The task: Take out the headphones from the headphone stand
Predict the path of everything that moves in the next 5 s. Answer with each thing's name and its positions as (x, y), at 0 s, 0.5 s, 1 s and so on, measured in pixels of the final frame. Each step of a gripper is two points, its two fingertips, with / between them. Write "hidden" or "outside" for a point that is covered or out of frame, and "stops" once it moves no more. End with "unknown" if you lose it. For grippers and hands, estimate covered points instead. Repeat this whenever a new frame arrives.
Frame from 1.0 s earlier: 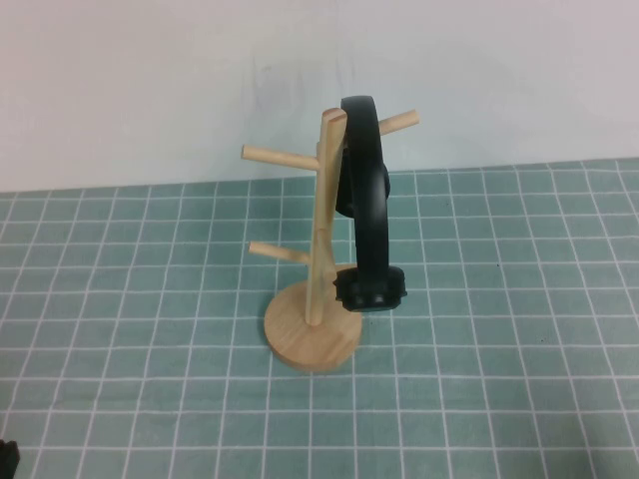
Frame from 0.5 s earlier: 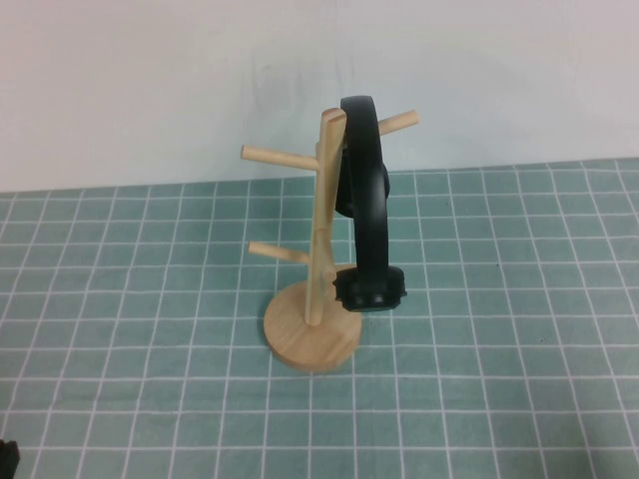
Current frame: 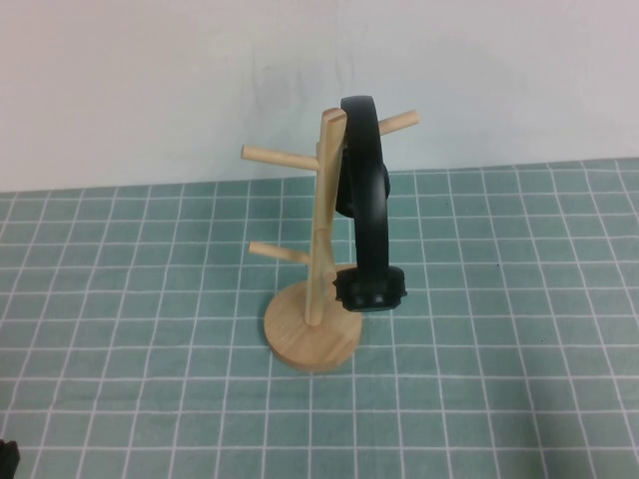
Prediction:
black headphones: (368, 205) (368, 205) (368, 205) (368, 205) (368, 205) (368, 205) (368, 205) (368, 205) (440, 183) (560, 208) (575, 327)
right gripper: outside outside outside outside outside (402, 216)/(425, 198) (373, 200)/(389, 187) (346, 190)/(357, 182) (390, 174)/(401, 166) (500, 188)/(509, 179) (491, 290)/(498, 277)

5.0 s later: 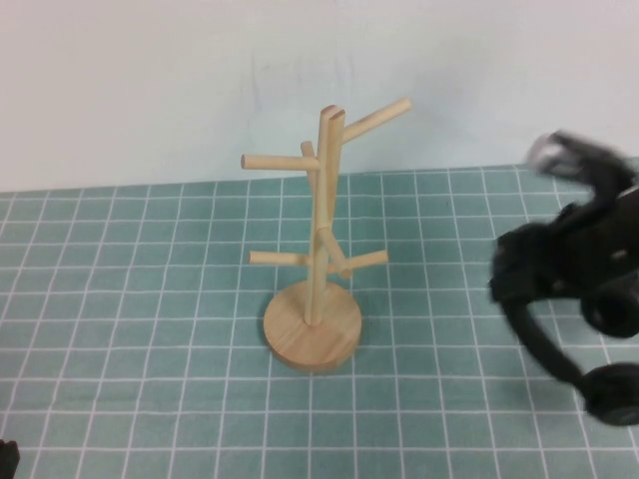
black headphones: (575, 327) (563, 336) (551, 344) (541, 351) stops
right gripper: (491, 290)/(498, 277) (519, 241)/(521, 226) (547, 191)/(544, 175) (569, 152)/(562, 134) outside outside outside outside outside outside outside

